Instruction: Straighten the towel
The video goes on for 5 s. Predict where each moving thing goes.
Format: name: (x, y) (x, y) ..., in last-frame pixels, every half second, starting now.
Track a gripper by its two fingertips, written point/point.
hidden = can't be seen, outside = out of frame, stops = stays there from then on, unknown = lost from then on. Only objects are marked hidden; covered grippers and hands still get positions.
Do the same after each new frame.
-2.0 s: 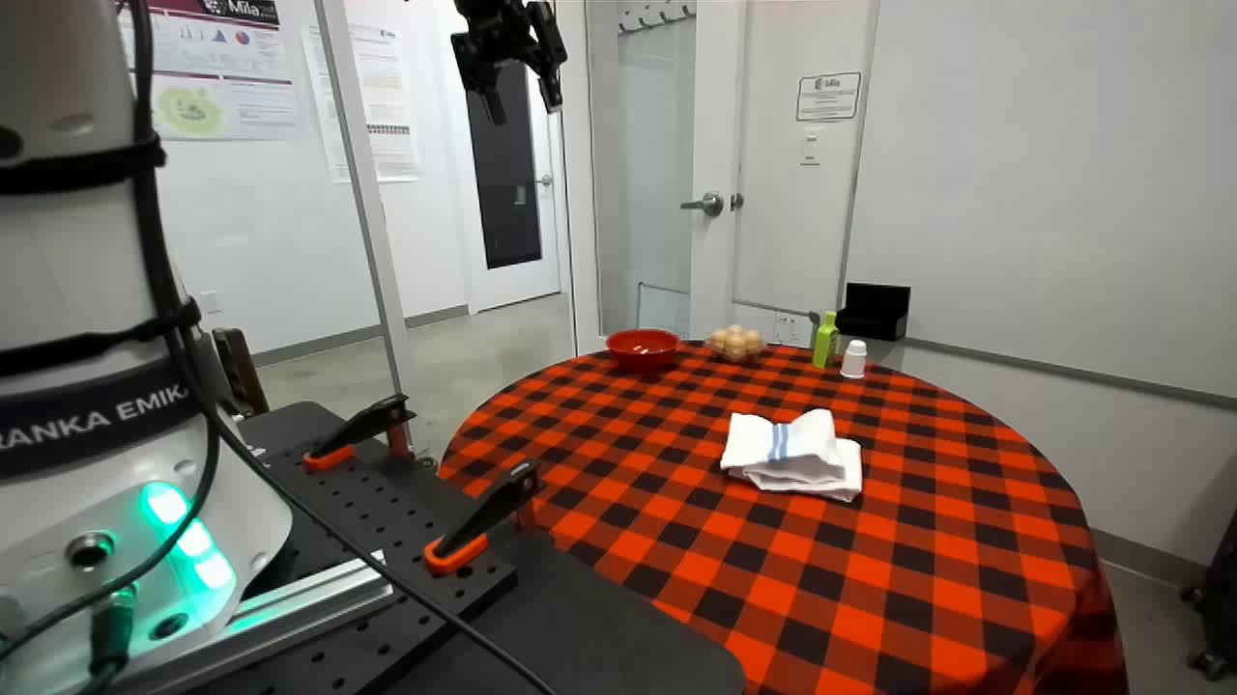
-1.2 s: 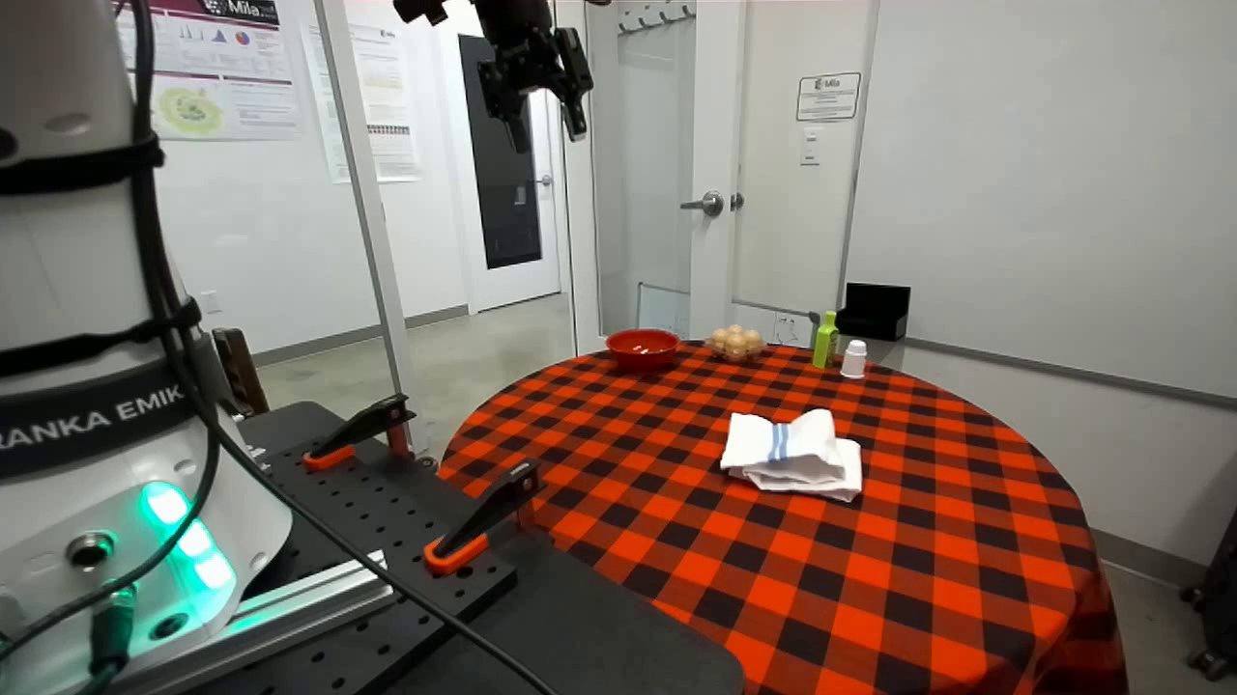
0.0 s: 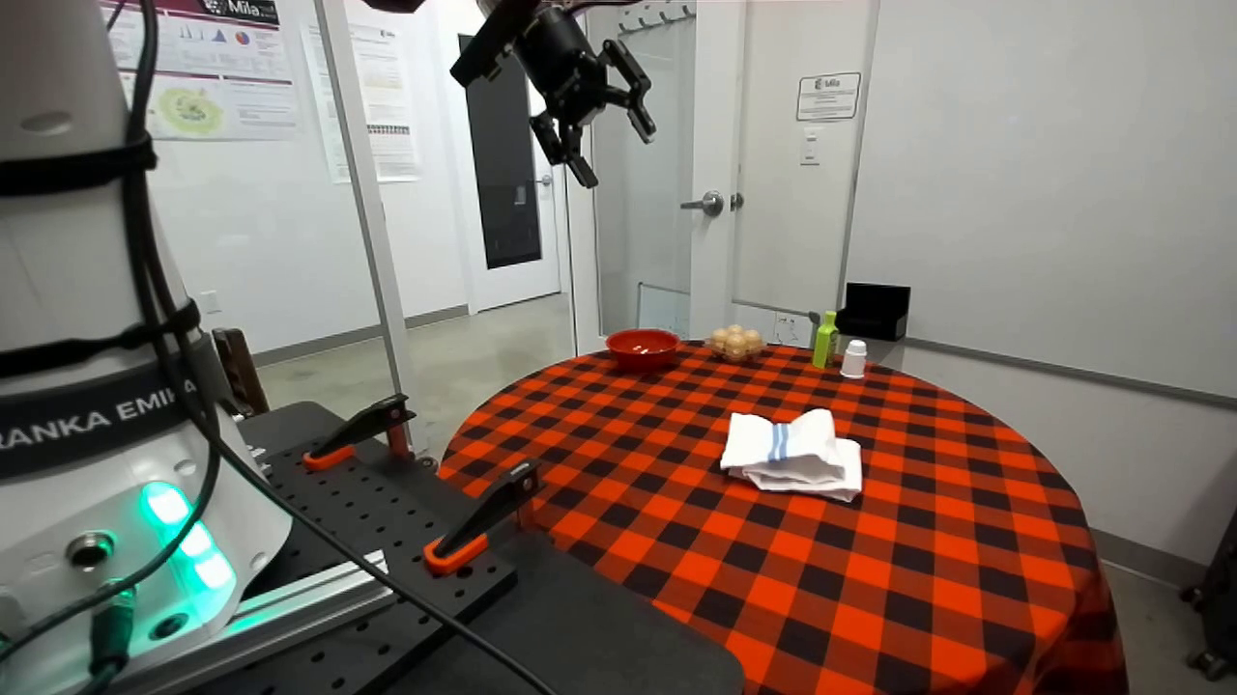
gripper: (652, 142)/(599, 185) (647, 150)/(594, 191) (676, 189)/(624, 224) (713, 257)/(661, 281) (733, 308)/(683, 329) (752, 355)/(702, 372) (770, 384)/(717, 395) (759, 409)/(706, 414) (754, 416)/(702, 426) (762, 412)/(712, 431) (776, 427)/(731, 445)

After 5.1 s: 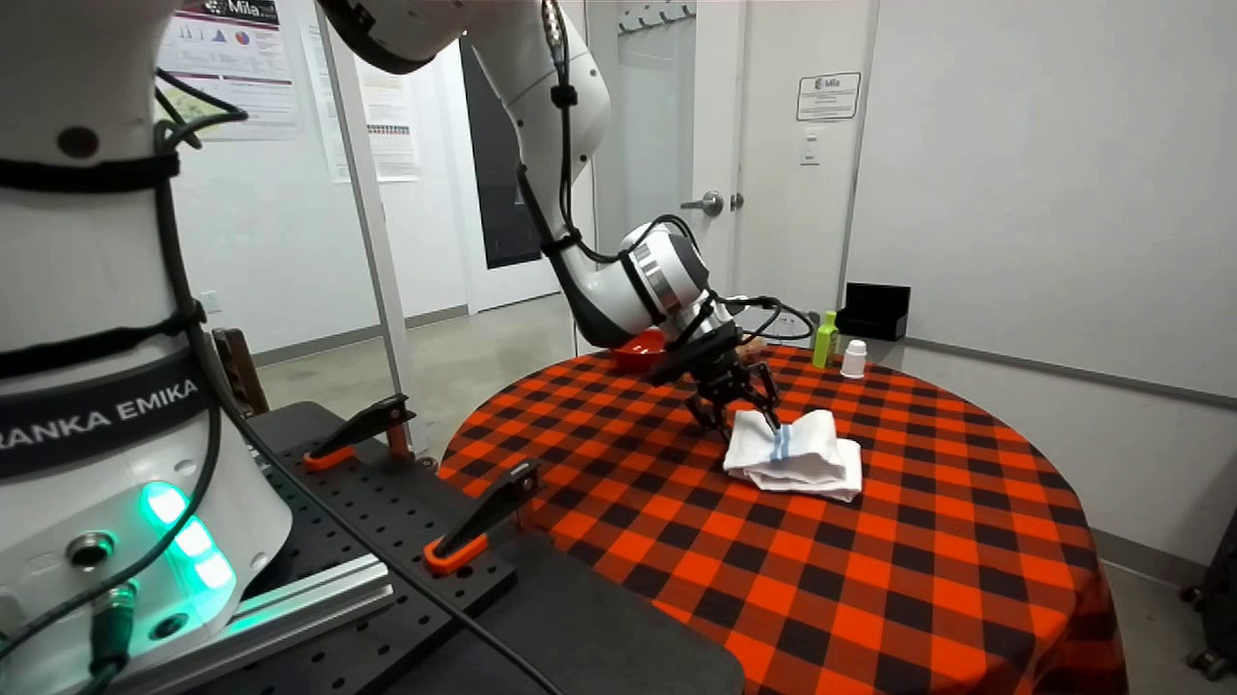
white towel with blue stripes: (794, 456) (796, 456) (796, 456) (795, 455) (797, 454) (798, 454) (795, 454) (795, 454) (796, 451) (794, 442) (787, 416)
gripper: (775, 429)/(738, 445) (766, 433)/(758, 437) (775, 424)/(750, 436) (788, 409)/(738, 433) (807, 396)/(758, 421) (816, 390)/(770, 414) (795, 404)/(750, 423) (777, 419)/(739, 430) (785, 409)/(763, 414) (773, 373)/(770, 374) (764, 341)/(762, 342)

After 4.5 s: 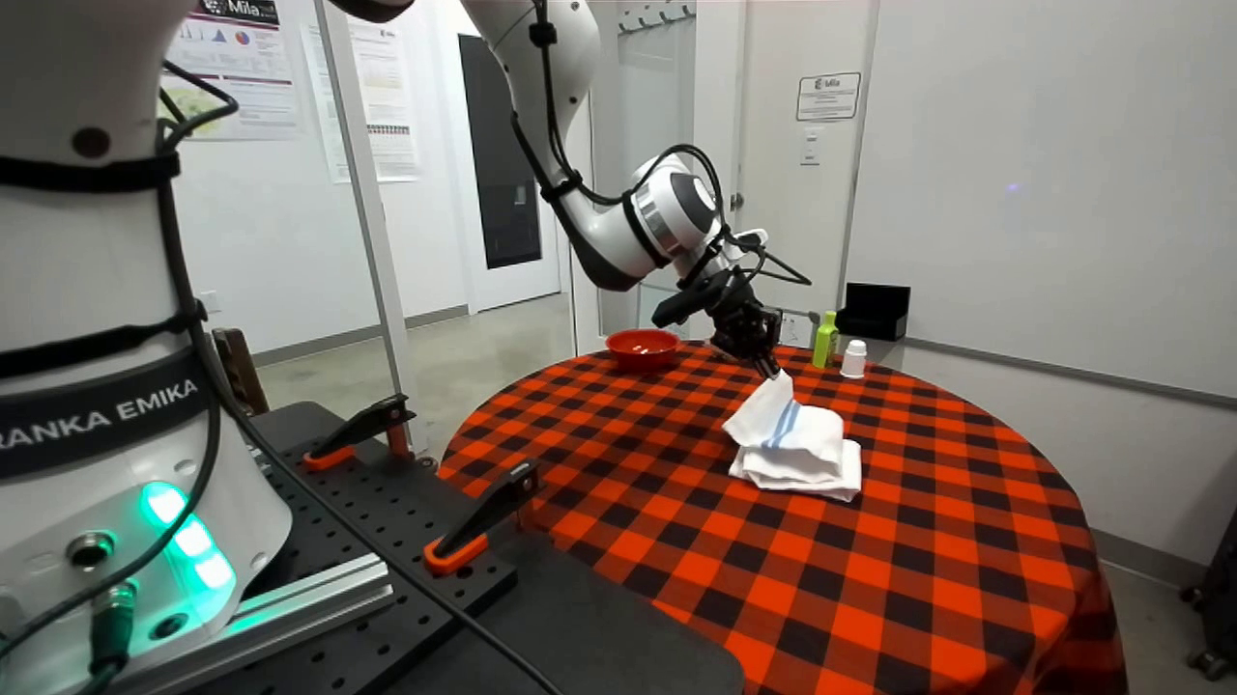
white towel with blue stripes: (794, 444) (787, 417) (787, 376) (798, 312) (829, 216) (910, 204) (1194, 261) (1030, 235) (993, 218) (1043, 209) (976, 247)
gripper: (773, 375)/(770, 375) (765, 346)/(763, 347) (762, 242)/(759, 243) (792, 108)/(789, 110) outside outside outside outside outside outside outside

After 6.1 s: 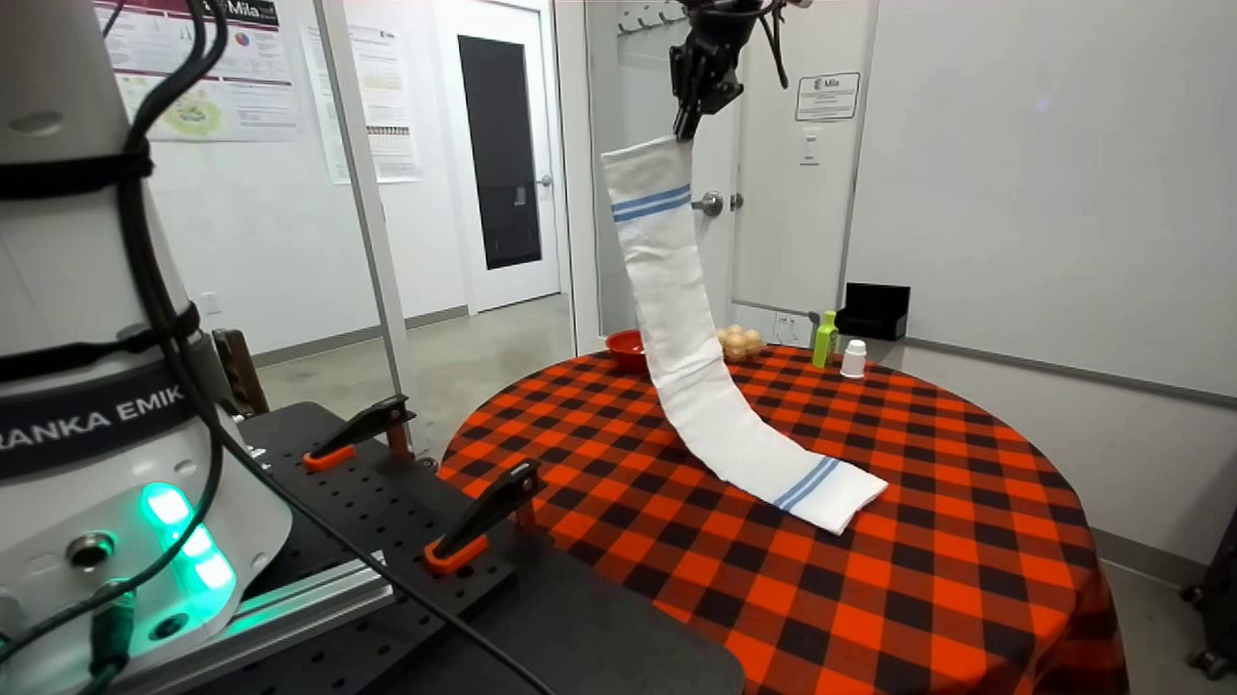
white towel with blue stripes: (711, 375) (694, 387) (661, 394) (624, 400) (647, 440) stops
gripper: (685, 143)/(683, 141) (630, 179)/(628, 177) (562, 202)/(560, 200) (524, 220)/(521, 218) (514, 247)/(487, 229) (538, 249)/(489, 226) (648, 265)/(595, 257) (767, 310)/(704, 311) (793, 376)/(727, 372) (813, 438)/(746, 429) (818, 465)/(755, 446)

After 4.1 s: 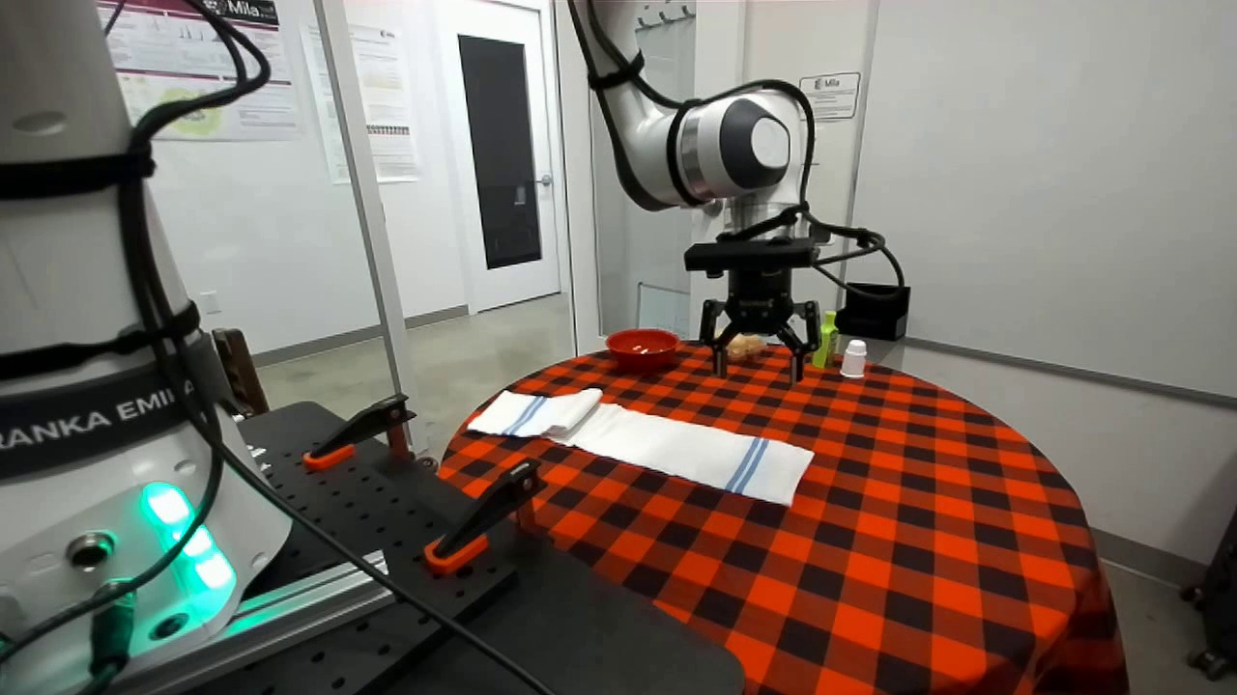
white towel with blue stripes: (647, 440) (647, 440) (647, 440) (647, 440) (647, 440) (647, 440) (645, 440) (642, 440) (658, 448) (694, 466) (718, 477)
gripper: (794, 386)/(727, 381) (818, 443)/(751, 433) (814, 466)/(752, 445) (810, 465)/(753, 440) (799, 477)/(743, 451) (816, 490)/(759, 463) (806, 498)/(758, 474) (773, 489)/(758, 482) (796, 502)/(796, 502) (867, 534)/(867, 534) (917, 529)/(915, 529)

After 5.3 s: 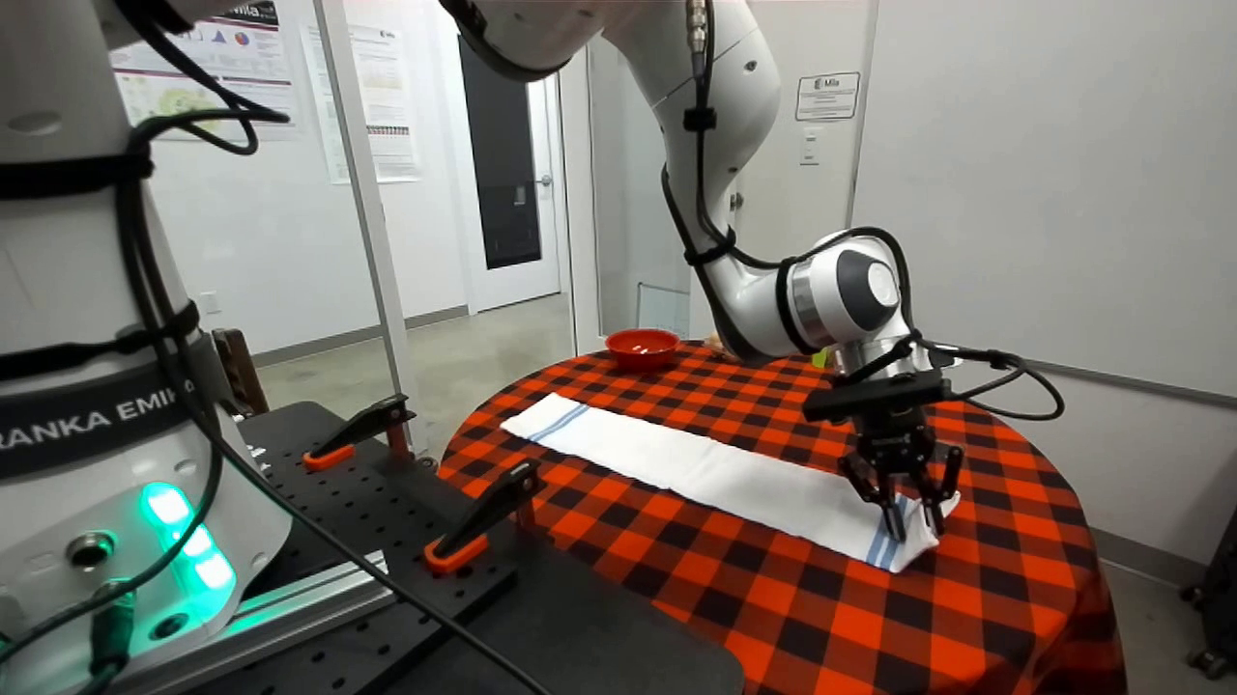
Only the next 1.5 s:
gripper: (937, 535)/(905, 535) (980, 511)/(904, 521) (892, 424)/(824, 428) (754, 334)/(702, 328)

